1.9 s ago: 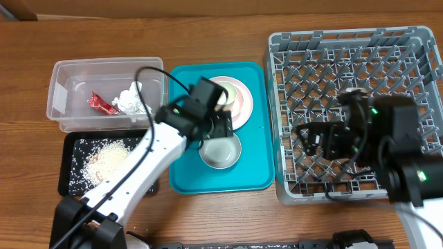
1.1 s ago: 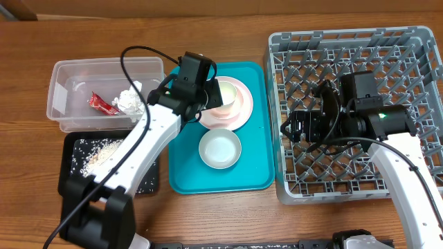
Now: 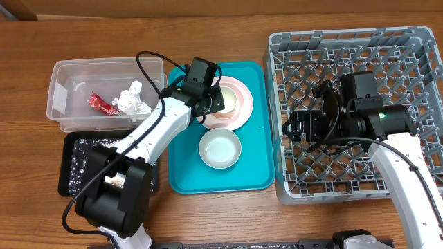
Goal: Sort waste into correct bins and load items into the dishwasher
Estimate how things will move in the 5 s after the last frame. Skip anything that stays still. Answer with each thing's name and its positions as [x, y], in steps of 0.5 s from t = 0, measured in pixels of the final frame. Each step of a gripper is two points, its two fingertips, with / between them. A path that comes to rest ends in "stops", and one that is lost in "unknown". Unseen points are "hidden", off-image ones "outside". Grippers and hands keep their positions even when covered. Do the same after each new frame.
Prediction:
white cup: [225, 100] [220, 84] [221, 76] [240, 90] [252, 98] [255, 101] [255, 102] [254, 102] [255, 102] [256, 100] [257, 95]
robot's left gripper: [212, 102]/[214, 102] [206, 98]/[206, 98] [208, 78]/[208, 78] [235, 91]/[235, 90] [247, 98]/[247, 98] stops
robot's right gripper: [283, 129]/[313, 132] [285, 126]/[316, 128] [271, 115]/[294, 111] [263, 117]/[274, 106] [263, 118]/[268, 104] [264, 116]/[266, 103] [264, 116]/[265, 104] [259, 118]/[261, 103] [256, 121]/[257, 106] [257, 117]/[258, 103] [258, 113]/[260, 99]

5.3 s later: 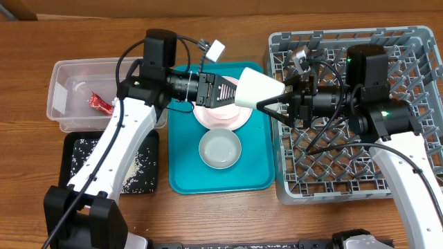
white cup: [259, 89] [293, 73] [297, 75] [300, 77] [297, 80] [293, 84] [288, 86] [287, 86] [288, 86] [289, 88] [291, 90]
robot's left gripper: [246, 95]/[248, 95] [233, 98]/[239, 96] [217, 106]/[229, 103] [215, 106]/[227, 104] [215, 107]/[227, 104] [215, 107]/[227, 104] [213, 108]/[224, 106] [211, 109]/[221, 107] [213, 112]/[223, 110] stops
robot's right gripper: [259, 105]/[265, 93] [288, 86]/[307, 85] [296, 88]/[317, 90] [293, 88]/[313, 90] [290, 91]/[309, 93] [287, 91]/[313, 93] [289, 91]/[314, 93] [302, 69]/[302, 69] [289, 70]/[289, 70] [295, 79]/[296, 79] [303, 83]/[303, 83]

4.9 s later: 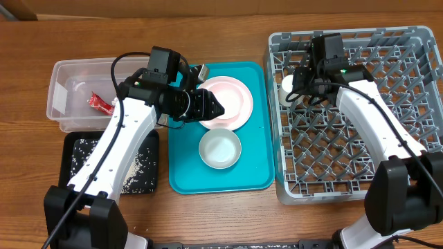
pale grey bowl: [220, 148] [220, 148] [220, 148] [220, 148] [219, 149] [218, 150] [219, 143] [223, 140] [228, 140] [231, 140] [244, 121]
robot's left gripper: [213, 113]/[223, 111] [212, 113]/[221, 111] [186, 133]/[196, 132] [192, 148]/[202, 147] [193, 153]/[202, 153] [198, 152]/[198, 152] [198, 150]/[198, 150] [203, 142]/[203, 142] [208, 141]/[208, 141] [212, 141]/[212, 141] [212, 142]/[212, 142]
robot's right gripper: [302, 82]/[302, 82] [312, 81]/[314, 82] [289, 102]/[299, 103] [264, 119]/[276, 119] [260, 123]/[273, 121] [255, 124]/[284, 120] [263, 123]/[276, 122] [248, 129]/[258, 126] [246, 136]/[255, 133] [247, 138]/[254, 136] [251, 132]/[252, 132]

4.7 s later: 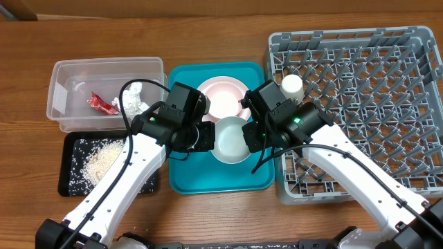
pale grey bowl: [231, 140] [253, 109] [275, 77] [313, 42] [383, 23] [377, 43] [371, 44] [365, 45] [356, 55] [347, 67] [340, 74]
robot's left gripper: [212, 141]/[212, 141] [211, 141]/[220, 140] [221, 120]/[237, 120] [212, 120]/[243, 120] stops
robot's right gripper: [249, 137]/[253, 135] [251, 130]/[251, 130] [271, 104]/[271, 104] [349, 53]/[349, 53] [409, 40]/[409, 40] [391, 52]/[391, 52] [379, 54]/[379, 54] [373, 60]/[380, 59] [357, 56]/[366, 54] [341, 64]/[351, 61] [334, 58]/[346, 55]

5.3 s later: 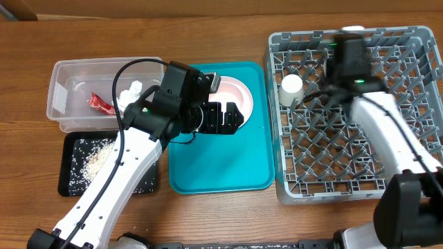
small pink dish: [223, 101] [223, 101] [223, 101] [223, 101] [223, 101] [223, 101] [223, 101] [223, 101] [224, 101] [225, 101] [233, 106]
robot's left gripper: [211, 119]/[242, 119] [211, 119]/[242, 119] [211, 119]/[242, 119] [211, 119]/[242, 119] [211, 119]/[242, 119] [204, 109]/[237, 109] [196, 97]/[217, 96] [202, 102]/[215, 102] [207, 105]/[207, 105] [205, 101]/[205, 101] [211, 107]/[211, 106]
robot's right gripper: [348, 63]/[354, 63] [359, 68]/[359, 68] [348, 73]/[349, 73] [339, 74]/[339, 74] [337, 68]/[339, 69] [306, 74]/[317, 78] [313, 84]/[326, 89] [318, 87]/[332, 92] [318, 86]/[332, 91] [316, 86]/[331, 90] [271, 102]/[286, 101]

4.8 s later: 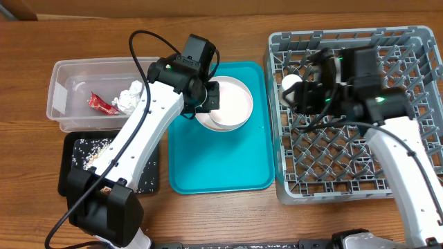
small pink dish: [229, 104] [242, 110] [245, 108] [246, 107] [246, 106] [247, 105] [249, 104] [277, 81] [346, 47] [395, 29] hidden
robot's left gripper: [208, 105]/[208, 105] [220, 107]/[220, 107] [222, 103]/[223, 103] [224, 102]/[224, 102] [224, 102]/[225, 102] [225, 101]/[225, 101] [224, 101]/[230, 101] [198, 98]/[232, 97] [194, 98]/[228, 95] stops
robot's right gripper: [282, 97]/[297, 96] [267, 105]/[283, 103] [266, 111]/[281, 111] [267, 109]/[276, 110] [267, 106]/[274, 106] [268, 104]/[271, 104] [270, 102]/[270, 102] [298, 84]/[298, 84] [377, 48]/[377, 48] outside outside

